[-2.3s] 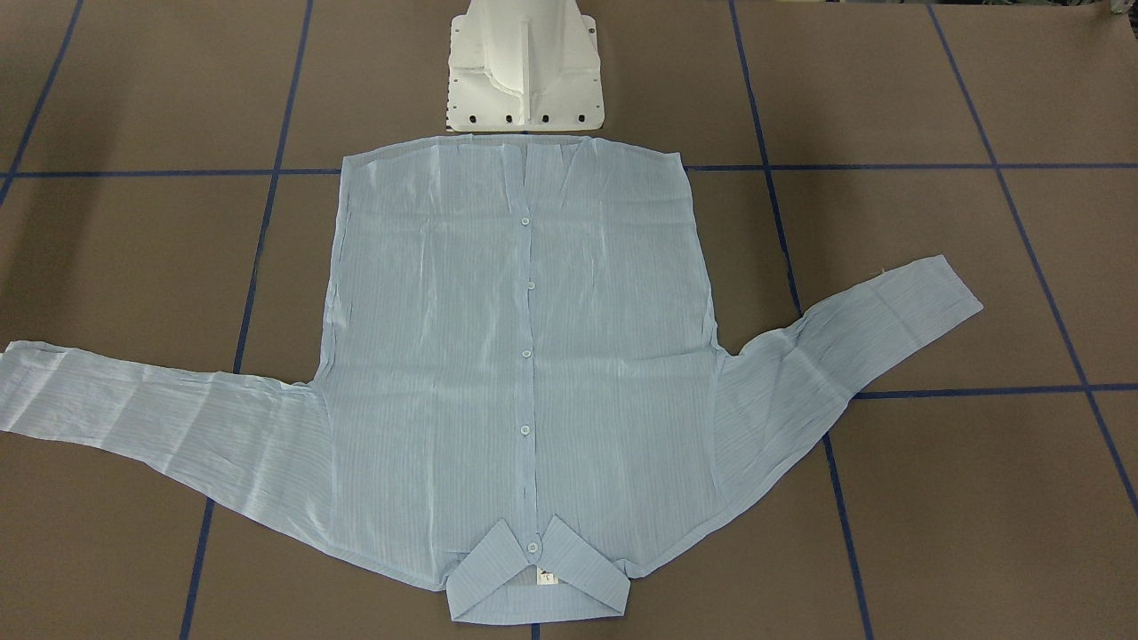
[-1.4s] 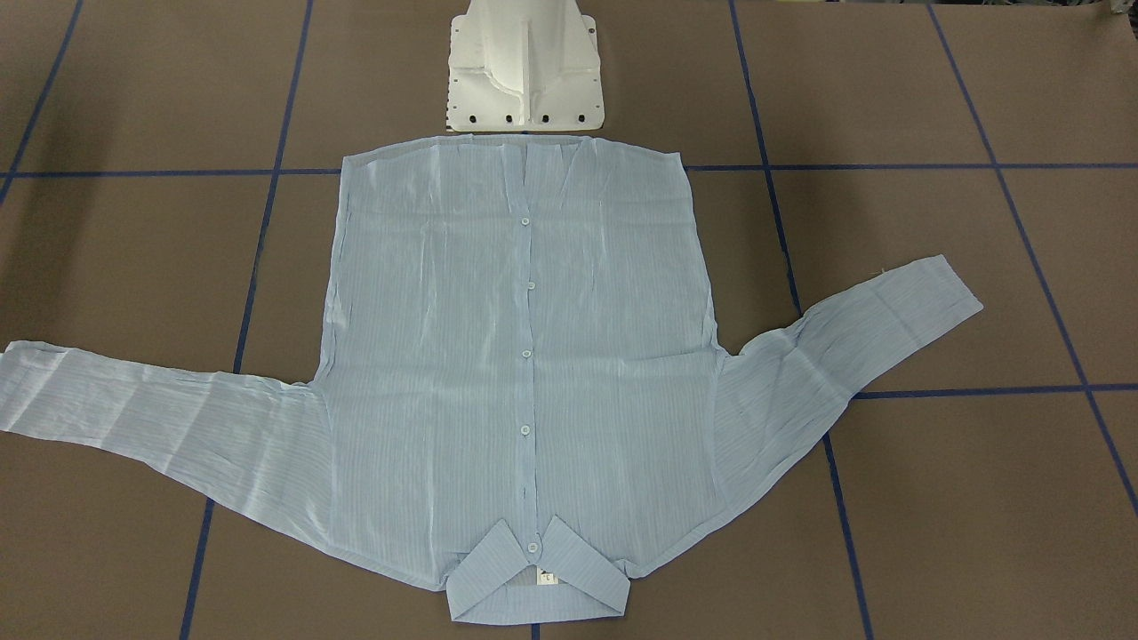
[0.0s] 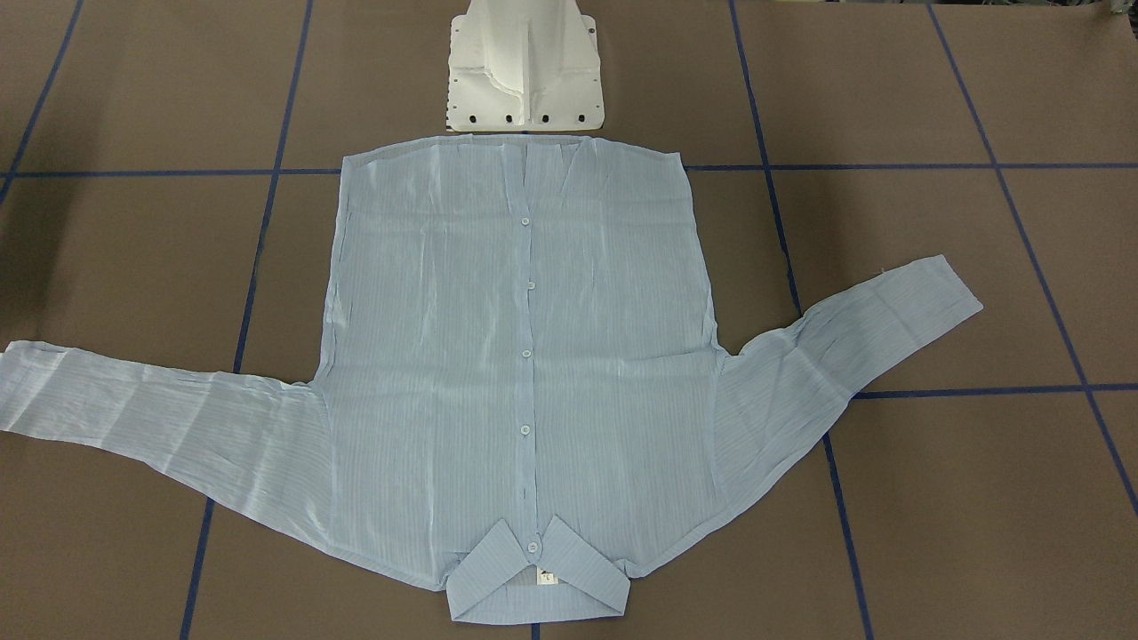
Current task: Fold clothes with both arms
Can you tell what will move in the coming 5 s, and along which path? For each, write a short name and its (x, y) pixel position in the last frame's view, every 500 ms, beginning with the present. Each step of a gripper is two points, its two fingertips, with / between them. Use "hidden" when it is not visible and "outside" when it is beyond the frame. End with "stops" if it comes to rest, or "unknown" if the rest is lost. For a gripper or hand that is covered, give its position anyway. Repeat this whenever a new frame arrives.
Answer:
light blue button-up shirt: (509, 373) (509, 373) (509, 373) (516, 373) (525, 372) (535, 372) (543, 370) (549, 369) stops
robot's right gripper: outside (2, 365)/outside (24, 369)/outside (20, 372)/(19, 373) (12, 396)/(11, 396) (155, 427)/(155, 427) (423, 395)/(422, 395) (556, 395)/(555, 395) (613, 373)/(613, 373) (634, 357)/(610, 360) (595, 409)/(520, 408)

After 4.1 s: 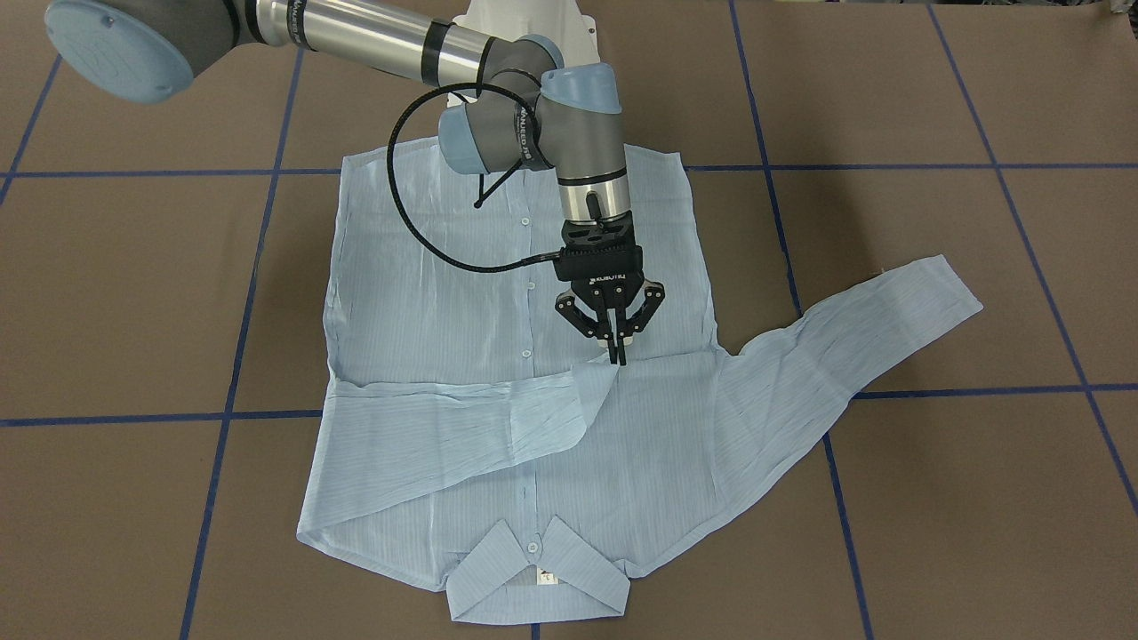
robot's left gripper: outside outside outside outside (1098, 271)/(1044, 256) (1003, 278)/(962, 270) (958, 273)/(919, 266) (952, 270)/(914, 264) (946, 269)/(908, 263) (940, 271)/(914, 267) (930, 271)/(928, 271)
robot's right gripper: (619, 367)/(618, 367) (640, 359)/(602, 362) (555, 430)/(476, 427) (238, 455)/(145, 469) outside outside outside stops

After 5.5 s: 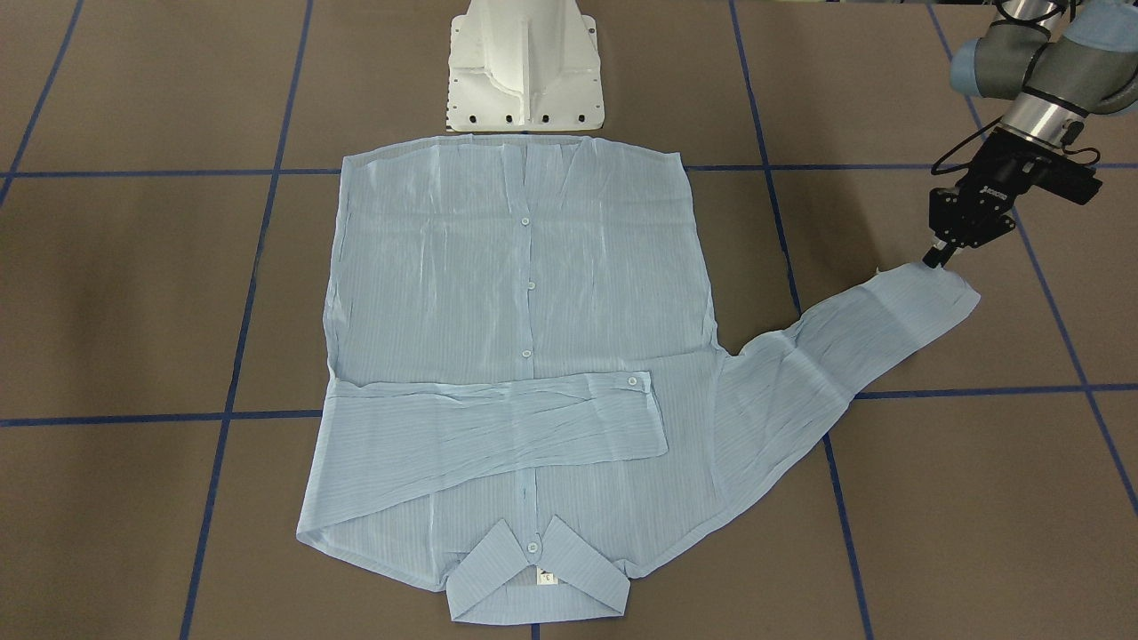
light blue button-up shirt: (557, 366) (541, 368) (529, 369) stops
robot's left gripper: (920, 269)/(919, 268) (793, 322)/(792, 321) (595, 380)/(594, 379) (502, 346)/(500, 346) (468, 316)/(466, 315) (486, 321)/(438, 302) (529, 323)/(468, 301) (635, 271)/(573, 248) (697, 202)/(641, 190) (711, 173)/(659, 170) (698, 164)/(658, 163)
robot's right gripper: outside outside outside outside outside outside (30, 347)/outside (189, 274)/(116, 275) (283, 214)/(218, 212) (316, 198)/(254, 196) (323, 193)/(262, 193)

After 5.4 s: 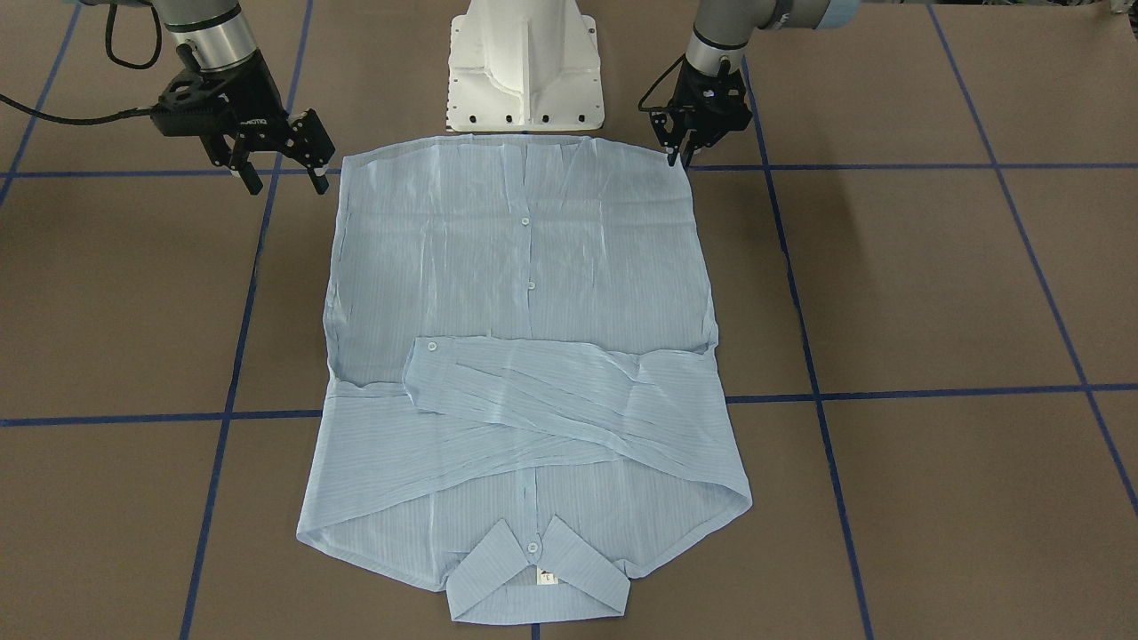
robot's right gripper: (324, 193)/(263, 193) (324, 193)/(263, 194) (325, 193)/(264, 194) (325, 191)/(265, 191) (326, 183)/(272, 180) (344, 168)/(308, 166) (353, 169)/(328, 169) (357, 167)/(335, 167) (356, 163)/(338, 164) (354, 165)/(338, 165) (355, 164)/(348, 164)

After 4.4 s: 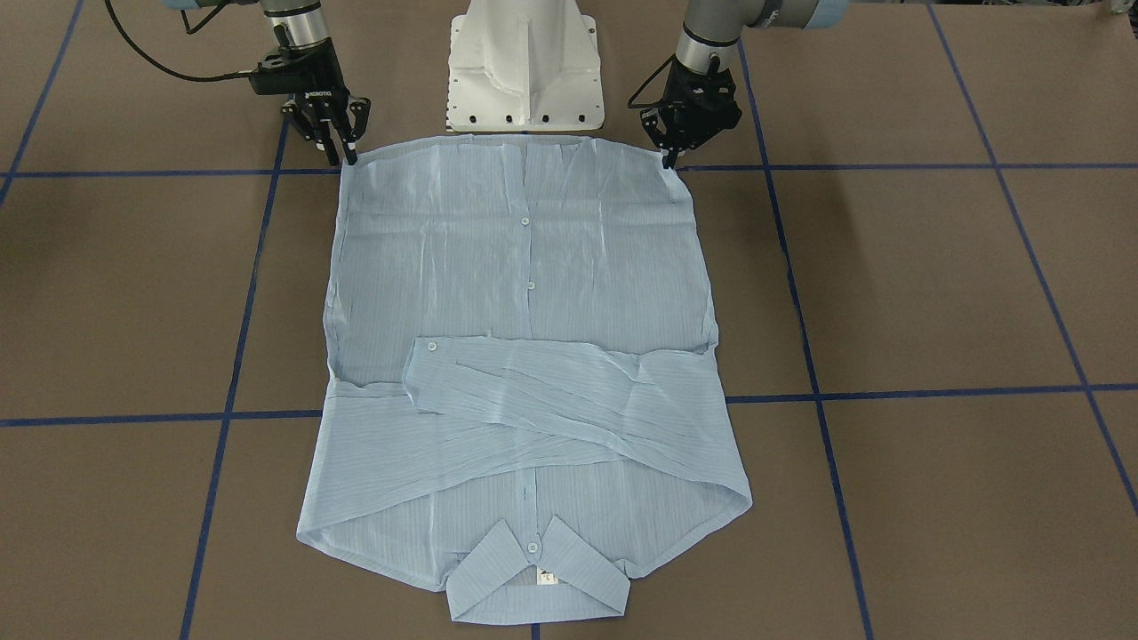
light blue button-up shirt: (523, 368) (523, 368) (522, 345) (521, 306) (520, 268) (520, 266) (523, 307) (526, 347) (526, 353) stops
robot's left gripper: (666, 169)/(666, 169) (667, 169)/(666, 169) (666, 169)/(665, 169) (656, 142)/(656, 142) (663, 32)/(663, 32) (657, 40)/(657, 39) (687, 163)/(686, 163) (711, 245)/(711, 245) (713, 354)/(713, 354) (730, 388)/(730, 388) (736, 390)/(736, 390)
robot's right gripper: (354, 165)/(338, 165) (353, 164)/(345, 164) (359, 164)/(357, 164) (350, 146)/(350, 146) (322, 70)/(322, 70) (319, 36)/(319, 36) (349, 131)/(349, 131) (332, 243)/(332, 243) (332, 390)/(332, 390) (306, 439)/(306, 439) (314, 449)/(305, 446)

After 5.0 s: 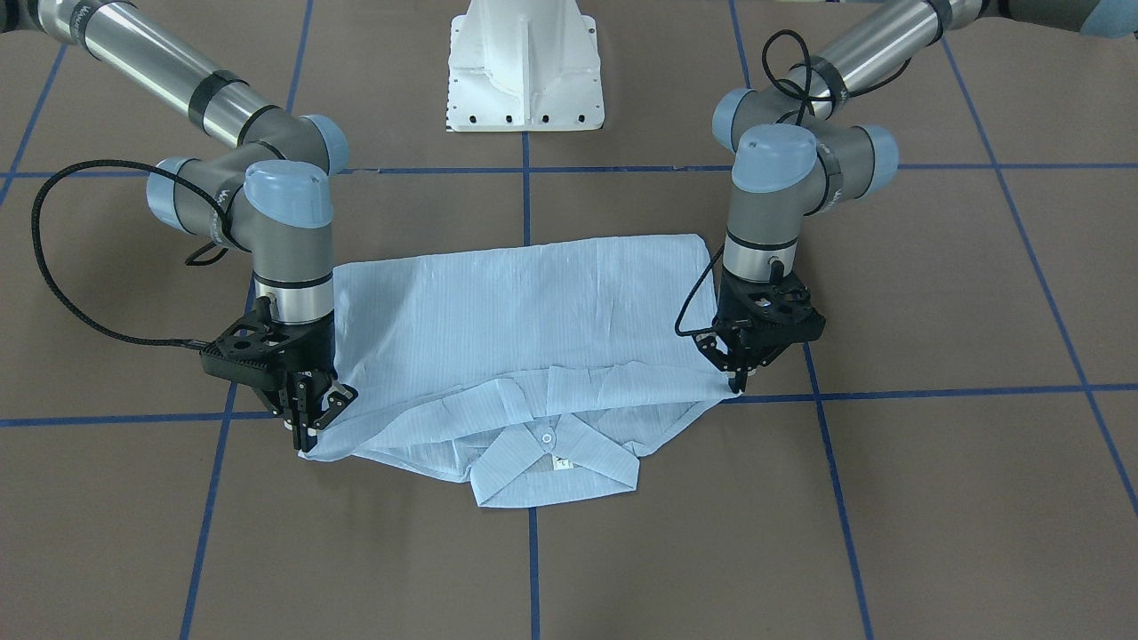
light blue button-up shirt: (526, 359) (526, 359) (526, 359) (526, 359) (526, 359) (526, 359) (559, 377) (613, 406) (648, 429) (650, 442) (653, 453)
robot's left gripper: (736, 390)/(736, 390) (751, 381)/(716, 379) (758, 304)/(699, 295) (717, 254)/(671, 248) (705, 253)/(673, 250) (683, 248)/(680, 248) (715, 266)/(714, 266) (828, 392)/(827, 392) (839, 546)/(837, 546) (793, 584)/(790, 584) (917, 566)/(846, 548)
robot's right gripper: (310, 448)/(305, 447) (359, 441)/(309, 431) (369, 423)/(302, 414) (368, 423)/(301, 414) (367, 423)/(300, 414) (368, 423)/(301, 414) (373, 420)/(307, 411) (383, 413)/(317, 405) (388, 410)/(322, 403) (401, 407)/(335, 400) (447, 416)/(382, 407)

